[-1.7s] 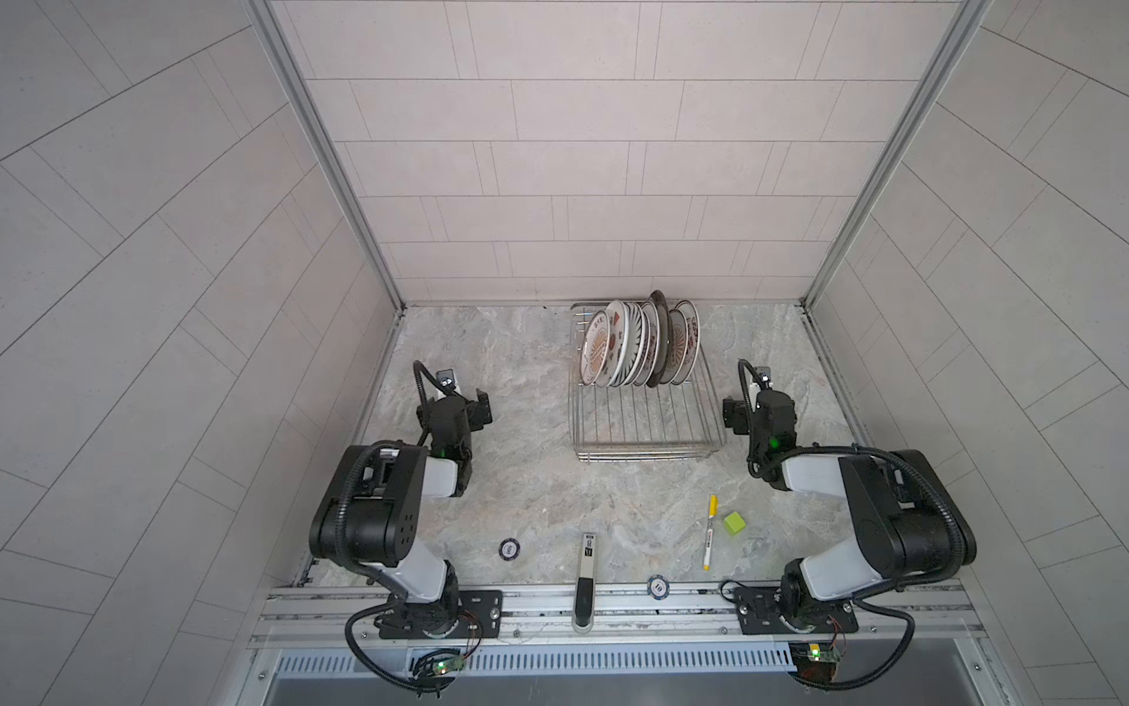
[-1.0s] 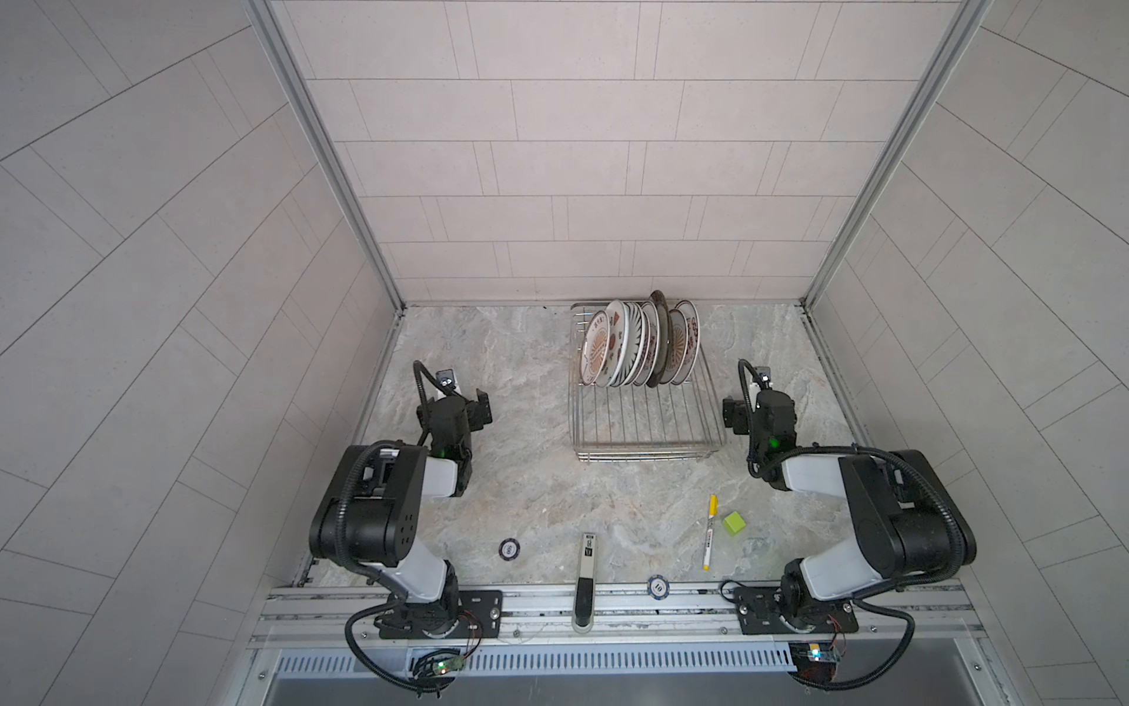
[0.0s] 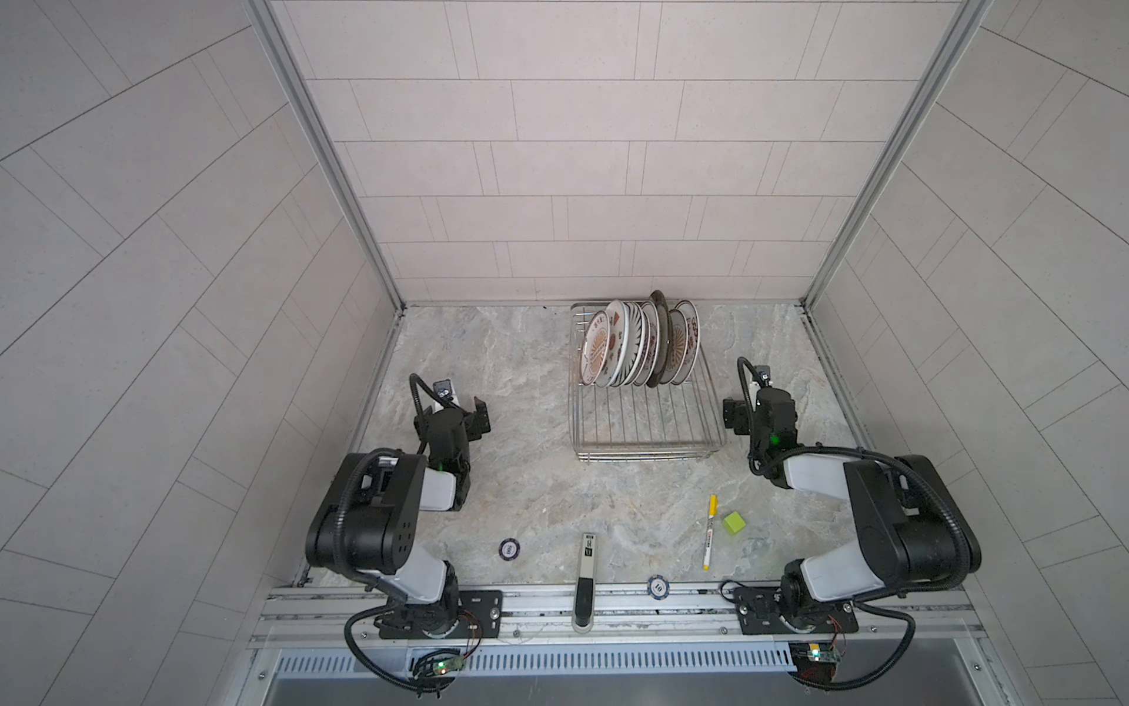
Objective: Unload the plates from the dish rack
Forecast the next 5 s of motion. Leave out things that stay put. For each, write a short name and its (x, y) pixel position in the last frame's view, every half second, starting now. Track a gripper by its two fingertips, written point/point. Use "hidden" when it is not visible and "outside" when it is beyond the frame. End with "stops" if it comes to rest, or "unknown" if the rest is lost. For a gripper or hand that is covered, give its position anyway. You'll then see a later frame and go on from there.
left gripper: (432, 402)/(478, 397) (441, 378)/(476, 364) (455, 358)/(482, 339) (476, 342)/(499, 325) (504, 342)/(524, 329) (541, 347)/(555, 341) (569, 351)/(582, 348) stops
right gripper: (727, 401)/(769, 401) (733, 361)/(750, 381) (733, 335)/(735, 367) (722, 330)/(725, 364) (672, 322)/(676, 352) (646, 314)/(651, 340) (629, 315)/(638, 333) (626, 321)/(641, 331) (628, 326)/(645, 330) (634, 325)/(647, 327) (638, 326)/(647, 327)

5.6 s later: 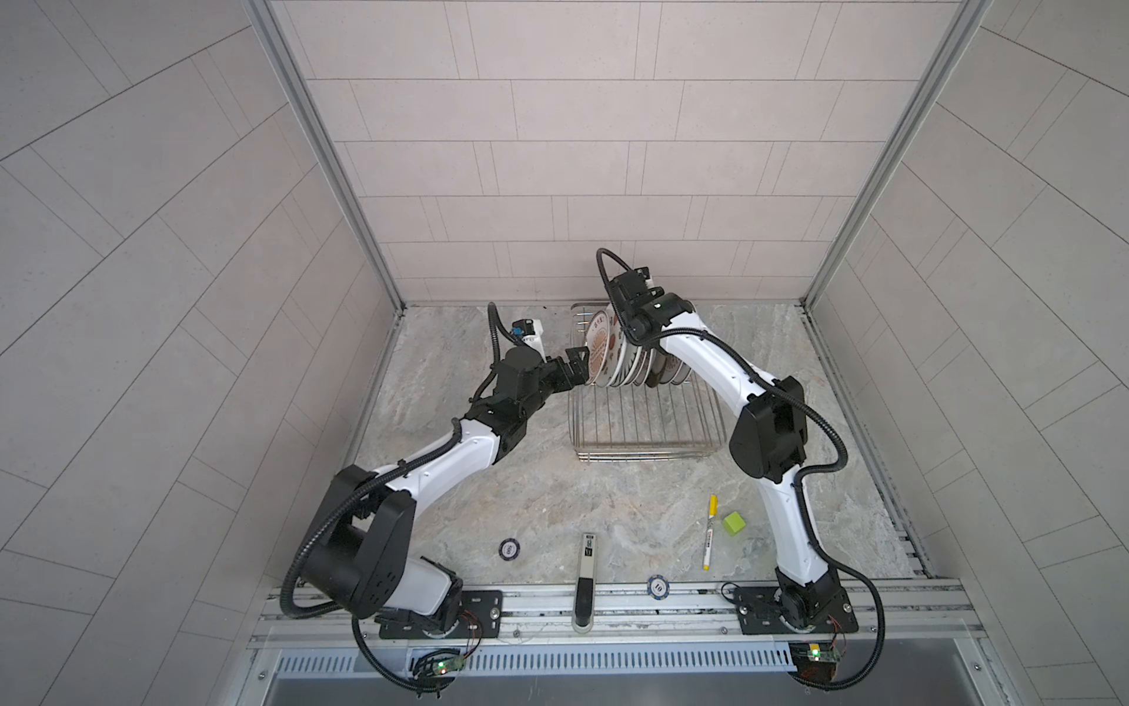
white plate with red characters: (644, 344) (645, 338) (656, 331) (669, 318) (643, 322) (617, 329) (599, 337) (595, 339) stops
left gripper: (577, 351)/(589, 348) (575, 350)/(588, 345) (575, 351)/(587, 346) (573, 353)/(585, 348) (561, 355)/(574, 348) (559, 360)/(572, 347) (565, 364)/(575, 347) (561, 357)/(564, 349) stops
right gripper: (642, 327)/(647, 327) (646, 319)/(652, 319) (659, 315)/(664, 315) (670, 309)/(675, 311) (662, 310)/(667, 314) (647, 313)/(651, 319) (630, 319)/(634, 324) (624, 319)/(628, 325) (617, 319)/(629, 339) (611, 325)/(628, 354) (618, 327)/(634, 360)

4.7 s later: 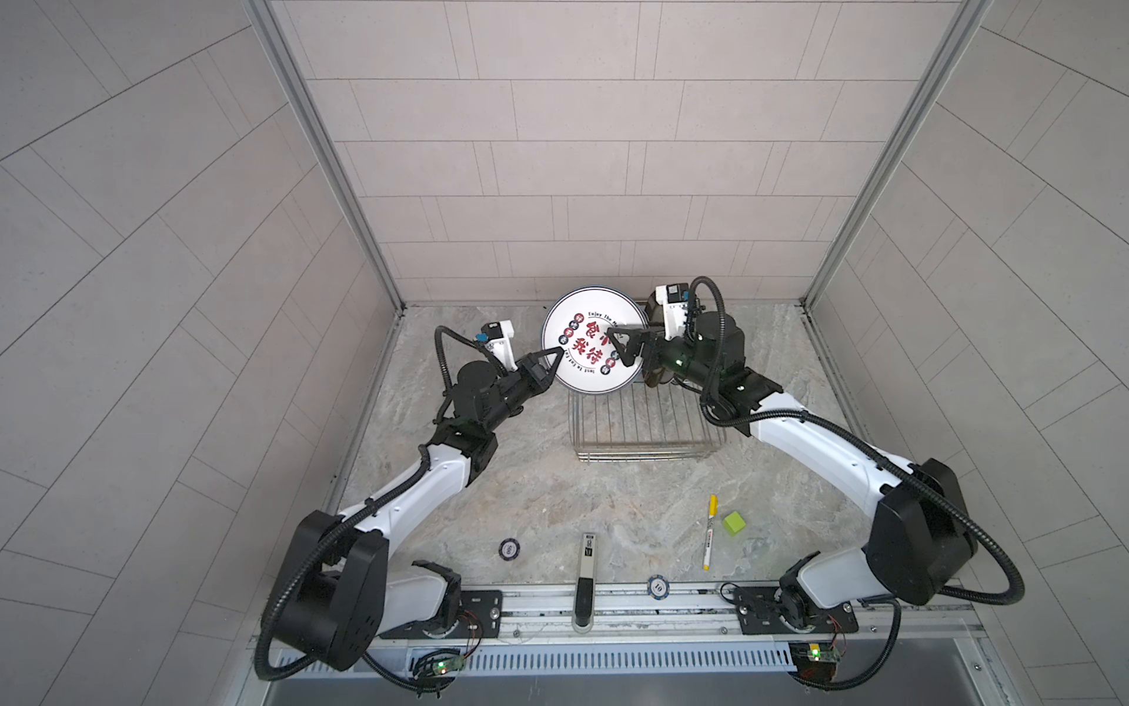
white plate with red characters: (595, 341) (584, 339) (552, 337) (517, 347) (489, 362) (475, 379) (472, 380) stops
left gripper: (559, 355)/(563, 349) (549, 355)/(552, 349) (521, 358)/(524, 352) (491, 371)/(495, 366) (467, 387)/(470, 383) (460, 399)/(462, 396) (459, 399)/(461, 396) (459, 400)/(460, 397) (459, 402)/(460, 399) (455, 406)/(457, 399) (450, 406)/(450, 395)
right gripper: (609, 328)/(626, 360) (624, 327)/(639, 360) (607, 344)/(624, 379) (575, 353)/(596, 386) (530, 368)/(554, 394) (497, 386)/(522, 406) (491, 391)/(514, 409) (492, 395)/(515, 412) (494, 397)/(517, 415) (494, 399)/(517, 417) (490, 408)/(515, 424)

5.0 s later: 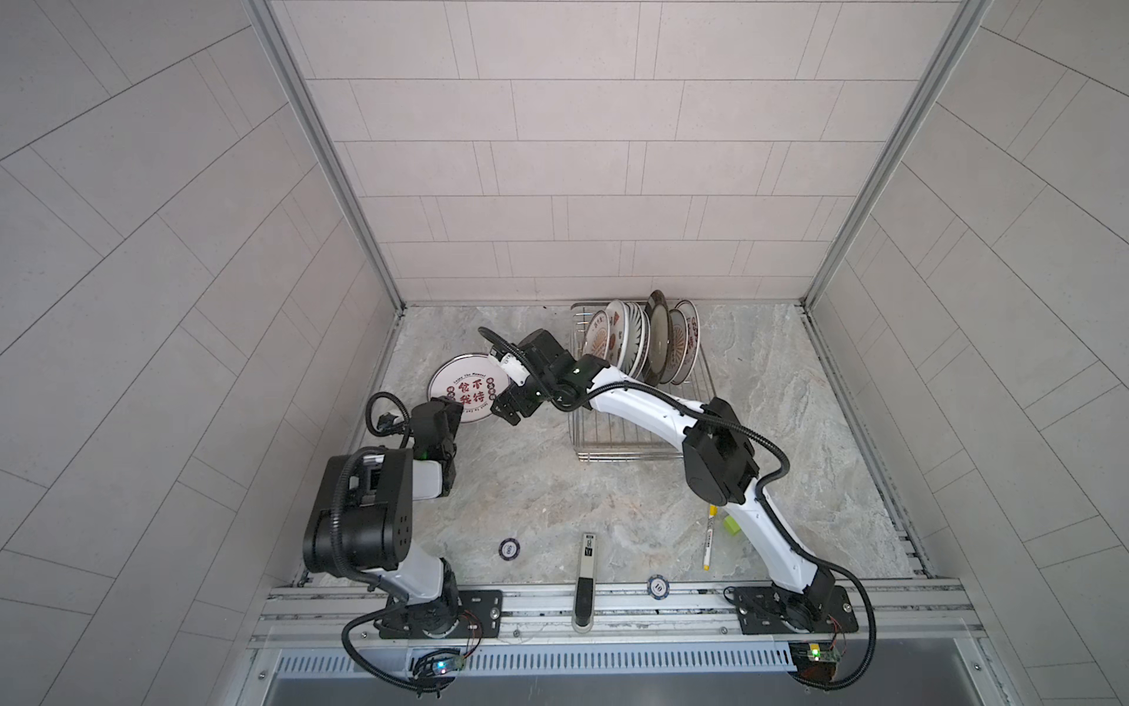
left gripper: (450, 406)/(450, 395) (444, 408)/(436, 392) (483, 383)/(497, 371) (551, 377)/(570, 368) (585, 376)/(601, 367) (603, 375)/(619, 369) (609, 372)/(623, 364) (607, 371)/(622, 362) (604, 371)/(618, 362) (598, 372)/(612, 363) (591, 372)/(605, 362)
right gripper: (490, 408)/(515, 424) (513, 399)/(538, 422) (579, 369)/(596, 402) (657, 325)/(664, 357) (682, 313)/(685, 342) (681, 314)/(689, 338) (681, 315)/(692, 335) (682, 319)/(693, 331) (684, 323)/(691, 328) (685, 324)/(691, 325) (690, 318)/(695, 319)

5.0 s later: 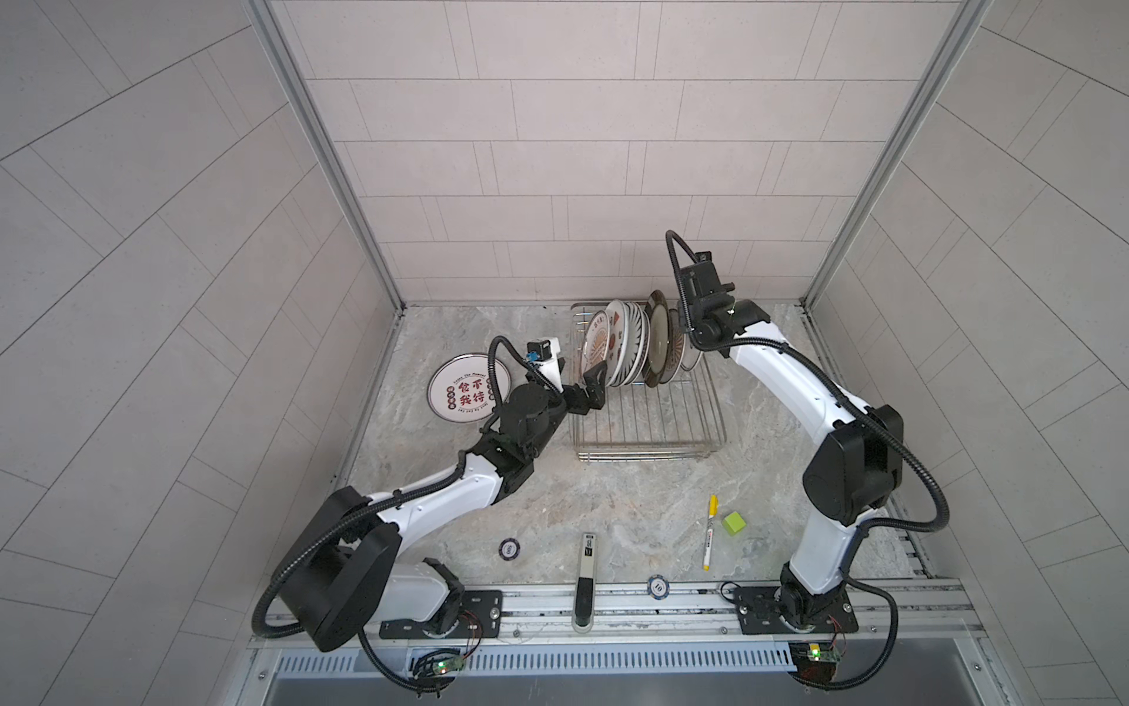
white plate with red characters: (690, 330) (704, 337) (730, 346) (695, 348) (653, 354) (629, 358) (619, 360) (618, 356) (619, 353) (623, 358) (607, 349)
left gripper: (591, 372)/(605, 362) (587, 374)/(602, 365) (587, 374)/(603, 364) (586, 379)/(605, 369) (577, 370)/(608, 372) (579, 364)/(607, 370) (593, 367)/(602, 367) (585, 369)/(590, 363) (584, 367)/(587, 362) (584, 372)/(587, 367) (571, 365)/(575, 360)
right gripper: (690, 318)/(695, 319) (702, 328)/(707, 330) (732, 348)/(734, 353) (711, 339)/(714, 344) (676, 336)/(679, 342) (653, 338)/(657, 343) (646, 339)/(649, 344) (642, 334)/(646, 340) (644, 327)/(649, 335) (626, 341)/(654, 376) (635, 341)/(658, 379)

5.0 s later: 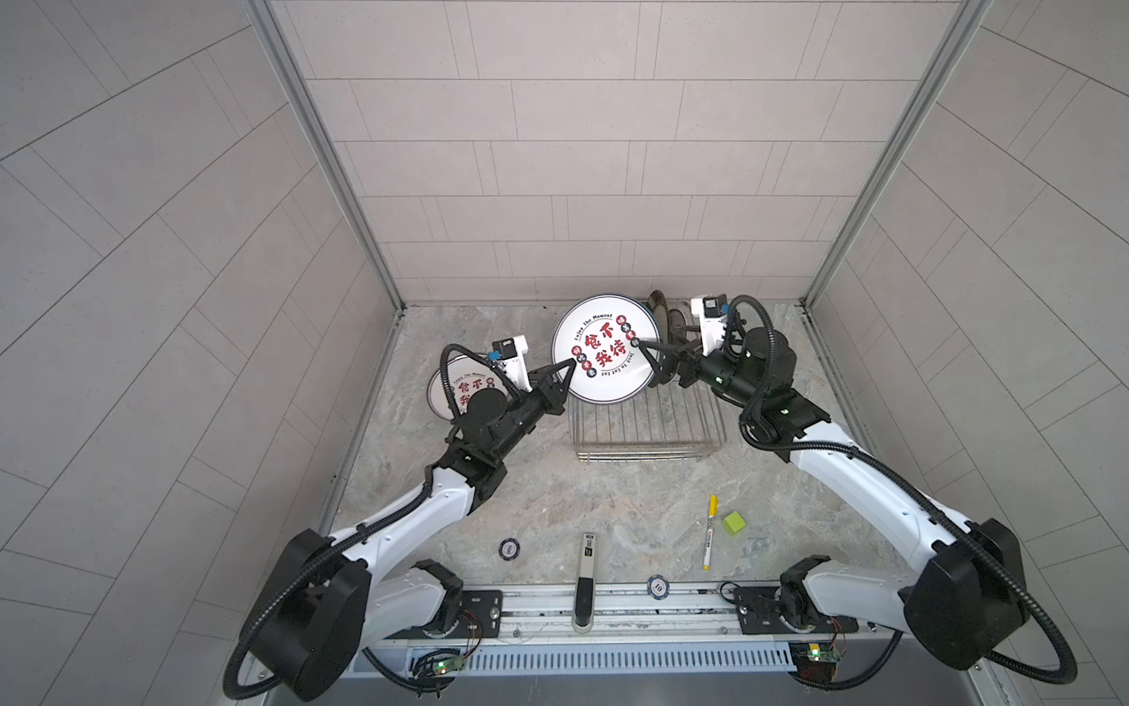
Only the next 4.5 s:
white plate with red characters: (607, 349) (586, 348) (574, 346) (532, 349) (491, 358) (477, 367) (470, 375) (462, 381) stops
left gripper: (571, 365)/(575, 360) (552, 367)/(556, 362) (542, 367)/(545, 362) (505, 373)/(508, 367) (472, 384)/(474, 379) (460, 393)/(462, 388) (452, 400)/(454, 396) (444, 405)/(446, 401) (446, 400)/(448, 396) (448, 401)/(446, 390)
right gripper: (635, 341)/(658, 379) (639, 344)/(661, 384) (623, 348)/(646, 388) (578, 357)/(604, 391) (537, 367)/(563, 395) (518, 374)/(543, 398) (504, 380)/(528, 401) (491, 386)/(514, 404) stops

